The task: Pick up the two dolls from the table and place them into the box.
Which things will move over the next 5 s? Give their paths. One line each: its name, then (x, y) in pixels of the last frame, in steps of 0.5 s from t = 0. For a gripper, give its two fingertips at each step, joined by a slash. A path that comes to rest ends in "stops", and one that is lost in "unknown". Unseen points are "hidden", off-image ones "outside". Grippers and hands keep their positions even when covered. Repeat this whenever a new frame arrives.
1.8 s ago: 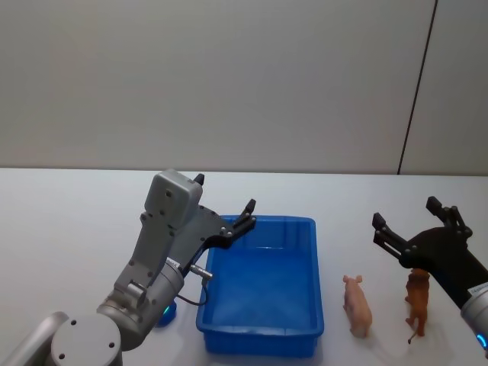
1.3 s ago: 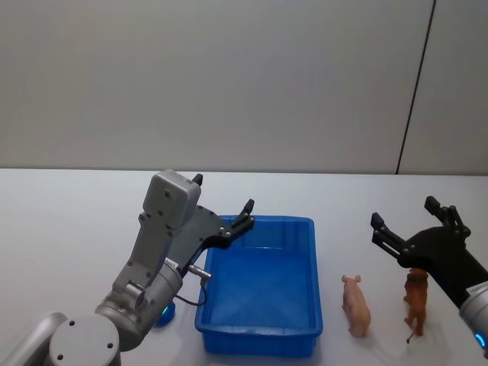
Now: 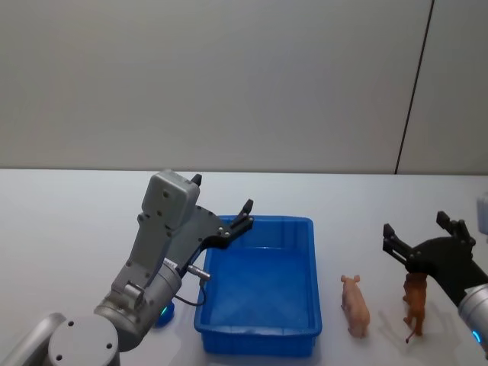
brown toy lion: (416, 298) (416, 298) (416, 298) (416, 298) (416, 298) (420, 292) (409, 264) (377, 235) (323, 231) (274, 251) (243, 287)
robot's right gripper: (385, 231)/(435, 218) (394, 255)/(443, 243) (401, 278)/(451, 267) (398, 296)/(447, 287) (396, 301)/(434, 295) (409, 303)/(426, 301) (401, 279)/(417, 277) (370, 249)/(386, 245) (317, 240)/(332, 233) (267, 253)/(290, 239) (266, 259)/(306, 237)

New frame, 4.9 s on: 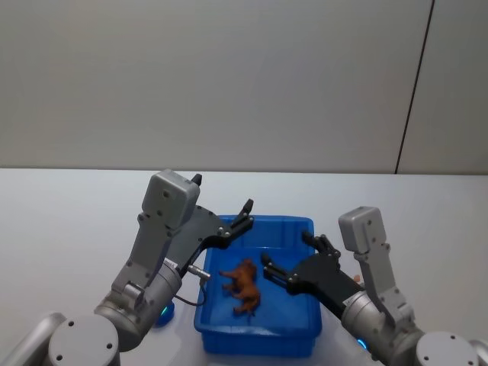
pink toy pig: (356, 307) (356, 307) (356, 307) (356, 307) (356, 307) (353, 301) (344, 279) (328, 253) (298, 270) (284, 267) (271, 264)
robot's right gripper: (263, 259)/(299, 238) (295, 252)/(339, 233) (331, 262)/(377, 247) (338, 286)/(383, 272) (338, 308)/(378, 294) (341, 314)/(361, 306) (337, 295)/(354, 288) (321, 258)/(339, 249) (296, 254)/(320, 241) (297, 259)/(340, 241) (334, 253)/(380, 239)

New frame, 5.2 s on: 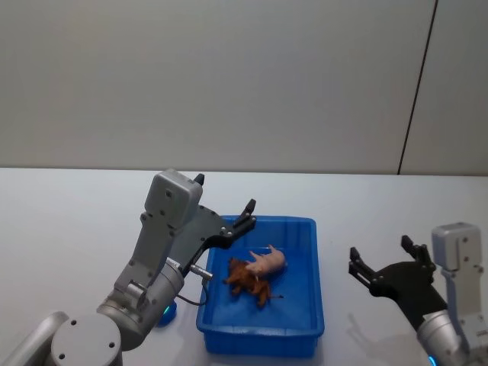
blue toy figure: (161, 309) (161, 309) (161, 309) (161, 309) (161, 309) (161, 309) (161, 309) (161, 309) (160, 308) (160, 304) (159, 285)
robot's left gripper: (197, 177)/(246, 200) (192, 179)/(241, 202) (161, 199)/(211, 216) (145, 230)/(193, 245) (134, 260)/(180, 275) (126, 278)/(171, 292) (126, 282)/(168, 295) (129, 282)/(170, 295) (141, 282)/(169, 292) (152, 285)/(164, 289) (152, 271)/(160, 274)
robot's right gripper: (348, 254)/(396, 241) (365, 256)/(413, 244) (370, 256)/(419, 246) stops

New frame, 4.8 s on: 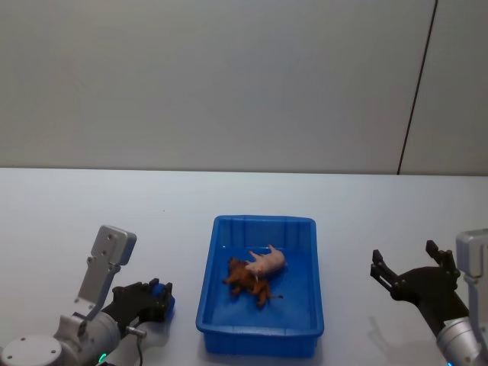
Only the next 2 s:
blue toy figure: (161, 301) (156, 261) (182, 220) (221, 211) (233, 300)
robot's left gripper: (154, 283)/(163, 286) (151, 242)/(159, 245) (176, 202)/(183, 205) (214, 189)/(224, 195) (219, 184)/(246, 202)

